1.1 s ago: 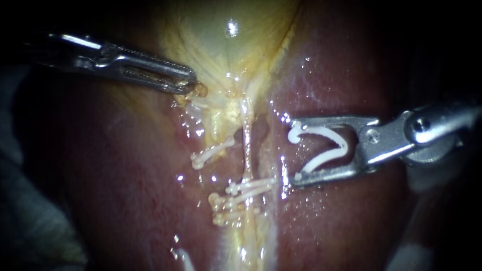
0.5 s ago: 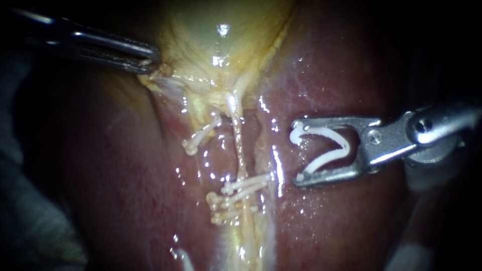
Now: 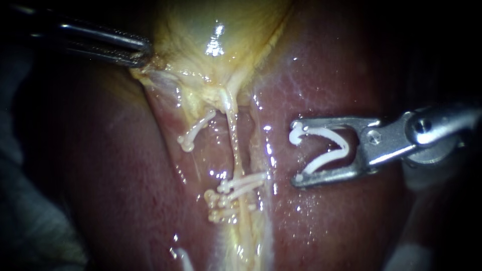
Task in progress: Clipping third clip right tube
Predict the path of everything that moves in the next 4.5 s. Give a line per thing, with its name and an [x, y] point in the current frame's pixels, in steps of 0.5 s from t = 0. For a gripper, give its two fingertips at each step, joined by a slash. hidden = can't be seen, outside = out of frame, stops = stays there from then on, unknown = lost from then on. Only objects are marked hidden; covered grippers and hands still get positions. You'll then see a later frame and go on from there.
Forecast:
white surgical clip: [319, 148] [304, 151] [285, 145] [266, 135] [242, 132] [227, 132] [223, 134] [218, 136] [215, 136] [213, 136]
thin tissue tube: [235, 142] [235, 142] [235, 142] [235, 142] [234, 142] [229, 141] [226, 141] stops
right gripper: [292, 123]/[291, 183] [277, 131]/[274, 185] [261, 129]/[260, 175] [245, 121]/[242, 160] [221, 117]/[217, 156] [205, 119]/[202, 153] [198, 124]/[198, 158] [191, 129]/[193, 159] [188, 132]/[190, 156] [185, 136]/[187, 154]

